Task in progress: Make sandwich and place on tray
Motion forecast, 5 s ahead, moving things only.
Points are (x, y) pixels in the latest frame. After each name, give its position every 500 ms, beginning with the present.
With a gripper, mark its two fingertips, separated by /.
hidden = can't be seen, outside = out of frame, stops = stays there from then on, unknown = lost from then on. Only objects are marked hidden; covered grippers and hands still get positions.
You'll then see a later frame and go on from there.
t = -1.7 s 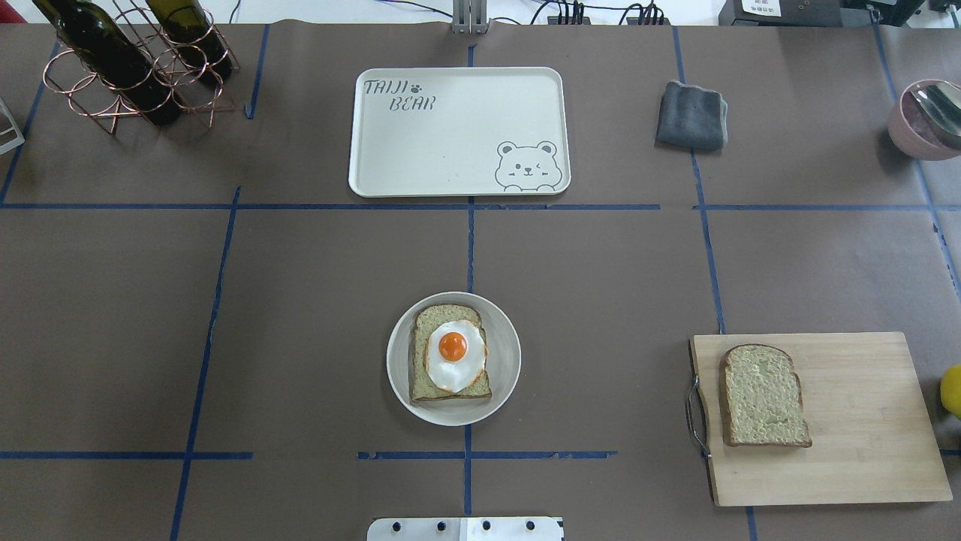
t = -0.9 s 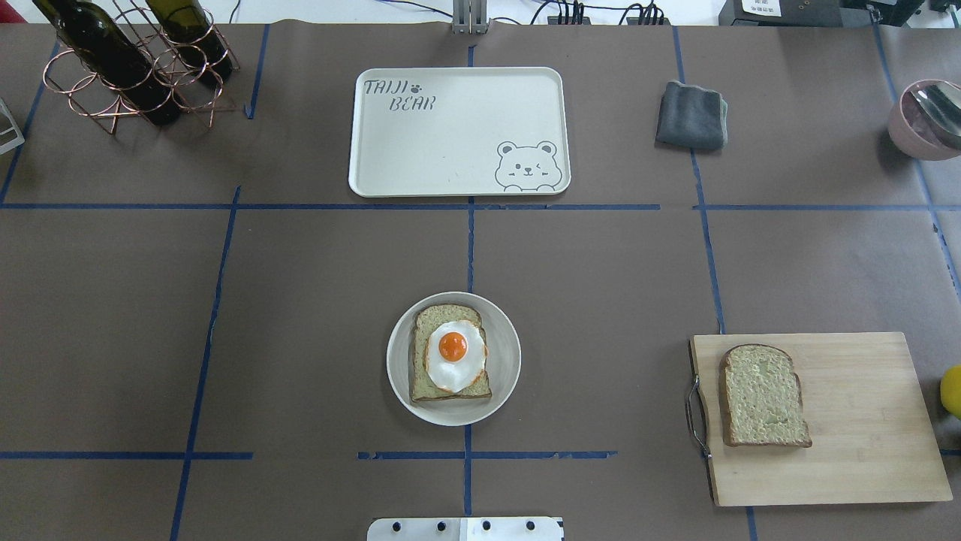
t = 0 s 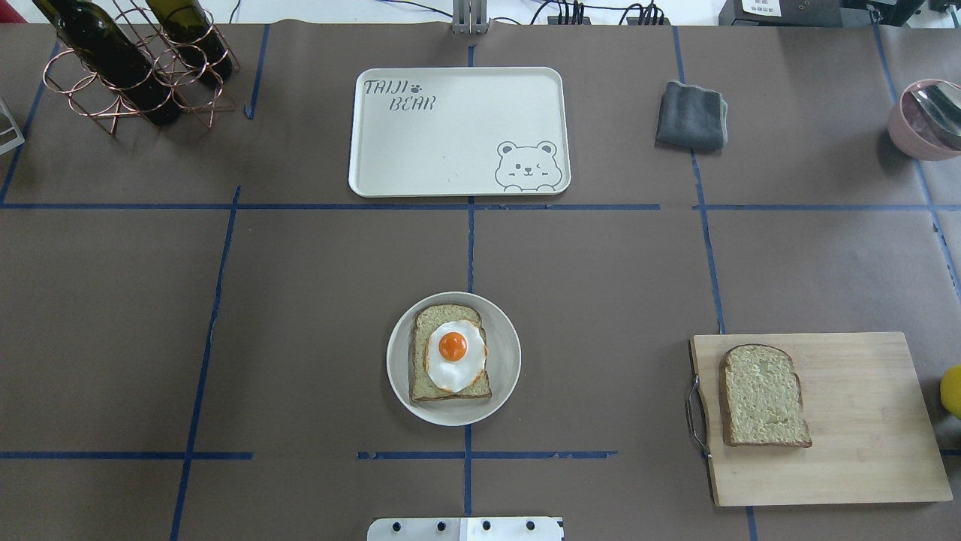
plain bread slice: (764, 395) (764, 395) (764, 395) (764, 395) (764, 395) (764, 395) (764, 395) (765, 396) (759, 394) (718, 378) (637, 353)
robot's right gripper: outside (927, 248)/outside (857, 296)/(901, 299) (815, 349)/(854, 348) (791, 376)/(820, 374) (788, 388)/(812, 386) (786, 395)/(806, 393) (789, 396)/(798, 395) (786, 394)/(789, 393) (766, 379)/(768, 379) (646, 332)/(648, 332)

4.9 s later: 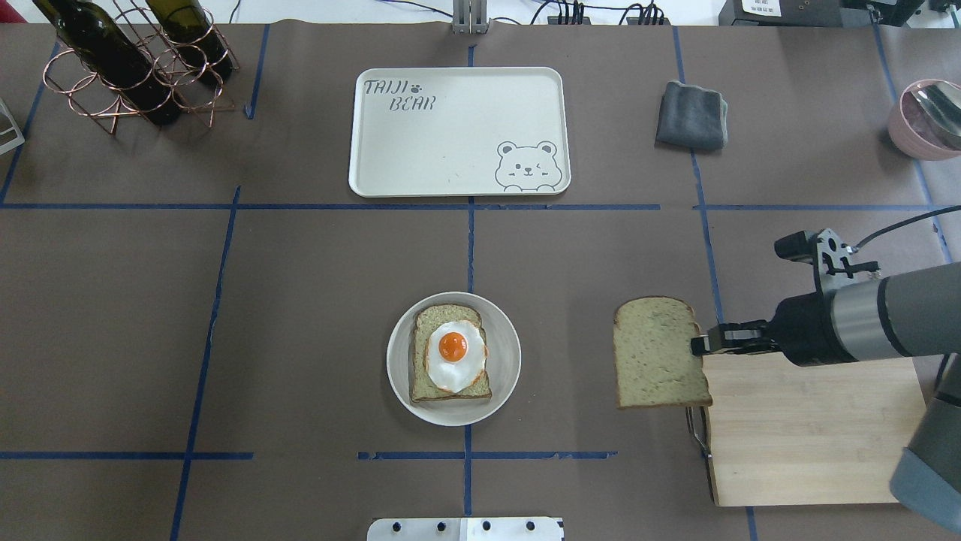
plain bread slice: (661, 353) (577, 352) (494, 351) (446, 351) stops
robot's left gripper: outside outside outside outside outside outside outside outside (8, 183)/(43, 197) (187, 241)/(230, 240) (323, 315)/(365, 307)
robot's right gripper: (688, 346)/(690, 346) (542, 326)/(545, 326) (476, 341)/(479, 341) (475, 344)/(478, 344) (475, 324)/(512, 325) (558, 245)/(614, 242) (725, 190)/(777, 170) (919, 183)/outside outside outside outside

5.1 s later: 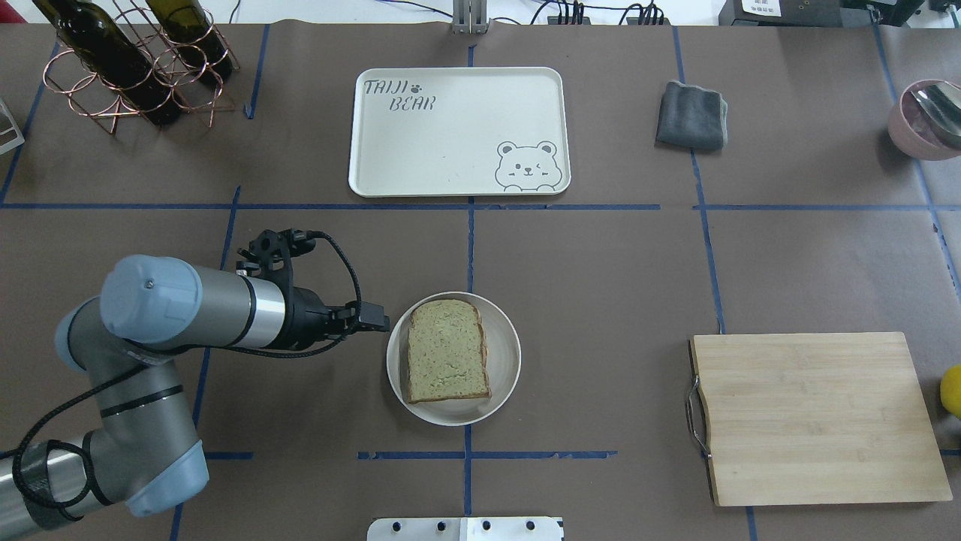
plain bread slice: (447, 352) (446, 352) (448, 352) (448, 352) (447, 352) (447, 352) (446, 349) (439, 341) (431, 269) (426, 189) (443, 125)
round white plate: (453, 359) (455, 359) (455, 359) (455, 359) (455, 359) (455, 359) (454, 356) (450, 344) (440, 274) (433, 195) (446, 131)
bread slice with fried egg: (451, 353) (452, 353) (452, 353) (452, 353) (452, 353) (452, 353) (450, 351) (445, 342) (436, 272) (430, 194) (441, 132)
robot's left gripper: (346, 330)/(387, 322) (376, 359)/(409, 352) (389, 361)/(410, 357) (392, 361)/(407, 358) (393, 362)/(408, 360) (392, 364)/(406, 362) (398, 365)/(401, 364) (394, 354)/(396, 353) (368, 285)/(370, 285) (371, 198)/(373, 197) (385, 135)/(388, 134)

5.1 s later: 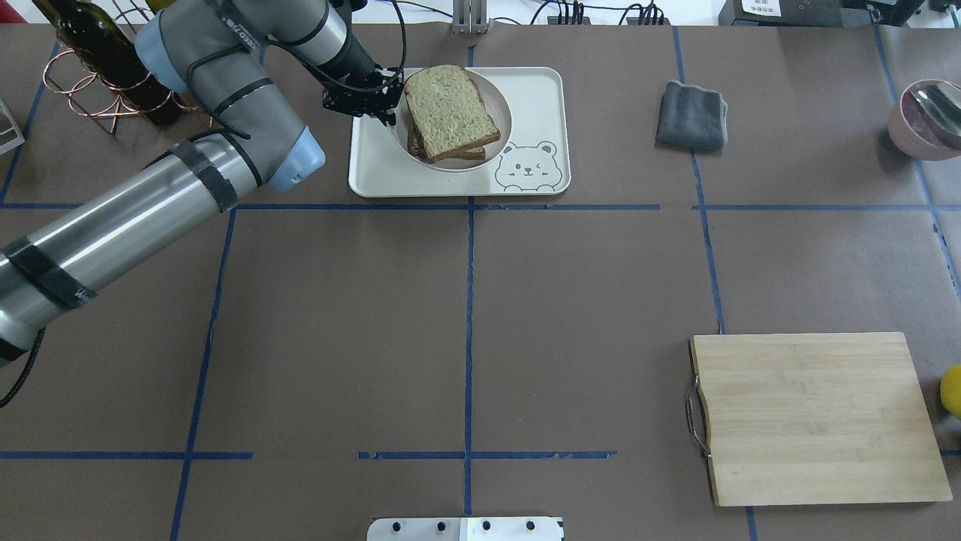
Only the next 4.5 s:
robot's left gripper: (391, 124)/(393, 124) (397, 114)/(399, 114) (394, 118)/(400, 117) (378, 114)/(416, 107) (338, 99)/(386, 94) (210, 89)/(262, 96) outside/(46, 119) outside outside outside

